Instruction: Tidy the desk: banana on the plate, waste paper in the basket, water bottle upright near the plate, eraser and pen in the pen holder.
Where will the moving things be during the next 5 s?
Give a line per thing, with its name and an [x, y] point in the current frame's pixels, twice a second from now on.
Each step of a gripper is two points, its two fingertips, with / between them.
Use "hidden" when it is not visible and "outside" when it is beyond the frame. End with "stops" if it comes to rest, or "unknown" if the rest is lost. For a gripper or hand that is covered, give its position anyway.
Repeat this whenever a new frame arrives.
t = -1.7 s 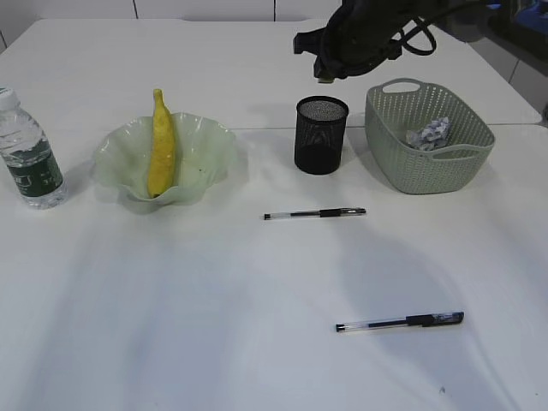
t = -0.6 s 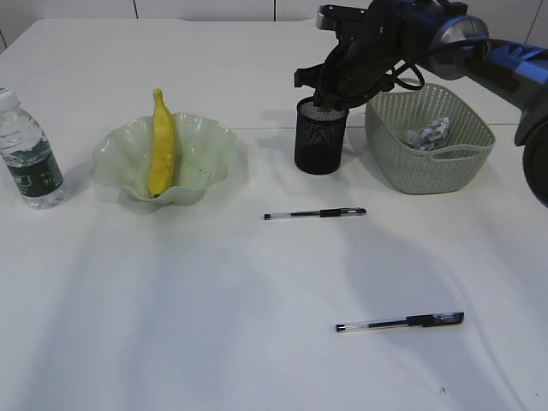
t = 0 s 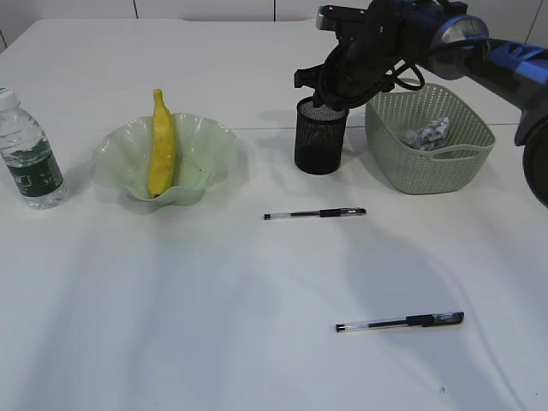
robot's right gripper: [319, 102]/[334, 103] [316, 77]/[331, 78] [325, 53]/[341, 54] outside outside outside outside outside [472, 37]/[499, 40] [478, 195]/[506, 197] [467, 203]/[495, 209]

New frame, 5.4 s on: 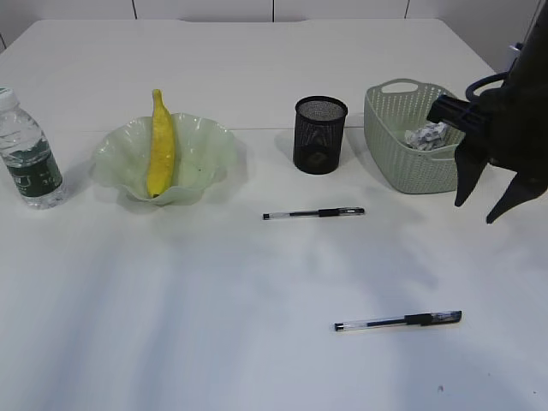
robot's right gripper: [462, 202]/[488, 216] [416, 239]/[438, 254] [434, 231]/[454, 246] [440, 229]/[459, 243] [406, 268]/[423, 284] [406, 283]/[420, 299] [416, 281]/[431, 296] [415, 293]/[426, 305] [417, 297]/[427, 307] [418, 295]/[428, 306] [404, 241]/[415, 251]

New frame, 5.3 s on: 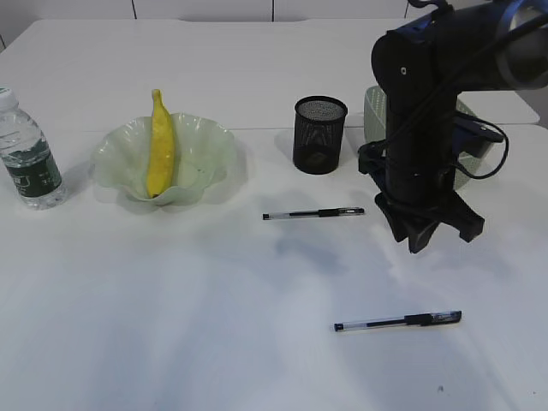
robot's right gripper: [405, 239]/[417, 248] [391, 268]/[403, 278] [402, 301]/[415, 311] [407, 302]/[421, 312] [404, 305]/[417, 315] [372, 301]/[383, 312] [369, 311]/[379, 323] [368, 313]/[378, 324] [378, 315]/[388, 326] [380, 313]/[390, 324] [359, 318]/[368, 329]

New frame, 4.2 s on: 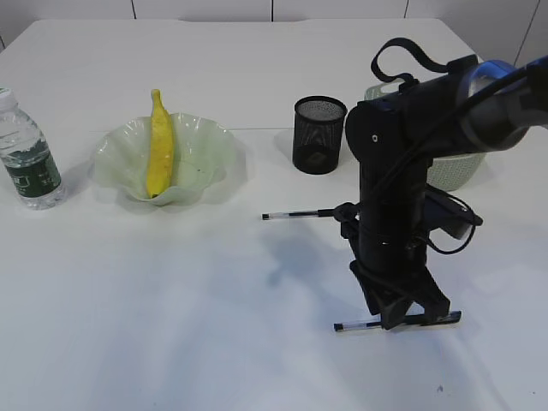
clear pen with black grip: [398, 321] [398, 321] [398, 321] [398, 321] [398, 321] [390, 308] [386, 298] [384, 295] [375, 289] [366, 284] [360, 283]
robot's right gripper: [379, 314]/[390, 325] [372, 308]/[383, 319] [358, 317]/[368, 329] [352, 315]/[361, 327] [344, 323]/[353, 334] [347, 324]/[350, 328] [352, 321]/[355, 324] [352, 321]/[356, 324] [353, 322]/[357, 324] [350, 323]/[354, 325] [355, 322]/[360, 323]

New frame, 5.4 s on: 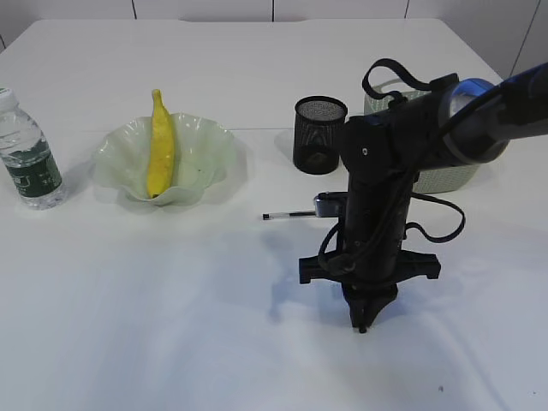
robot's right gripper: [360, 323]/[364, 323] [358, 324]/[370, 322] [332, 289]/[357, 285] [334, 255]/[358, 249] [327, 236]/[350, 230] [330, 236]/[352, 231] [326, 236]/[349, 231] [331, 245]/[353, 239] [333, 249]/[354, 243] [336, 251]/[354, 247] [340, 256]/[355, 251]

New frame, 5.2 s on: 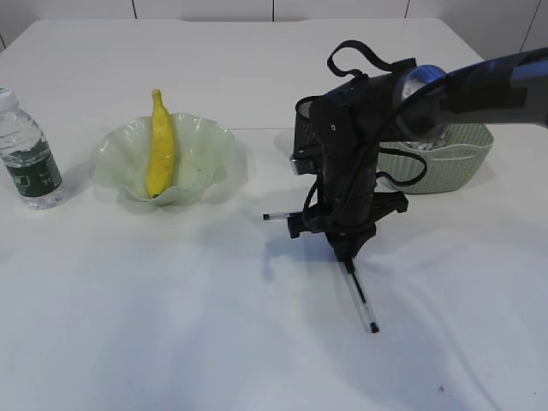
clear pen with black grip: [356, 283] [335, 252] [313, 221] [309, 158] [310, 84] [317, 50] [317, 46] [306, 49] [307, 48] [310, 51] [309, 52]
robot's left gripper: outside outside outside outside outside outside outside outside outside/[1, 73] stops
robot's right gripper: [342, 256]/[349, 254] [334, 253]/[338, 252] [307, 196]/[311, 195] [299, 131]/[303, 130] [307, 43]/[310, 42] [315, 6]/[319, 6] [310, 10]/[314, 9] [298, 19]/[301, 18] [304, 14]/[308, 13] [306, 22]/[309, 21] [301, 15]/[304, 14]

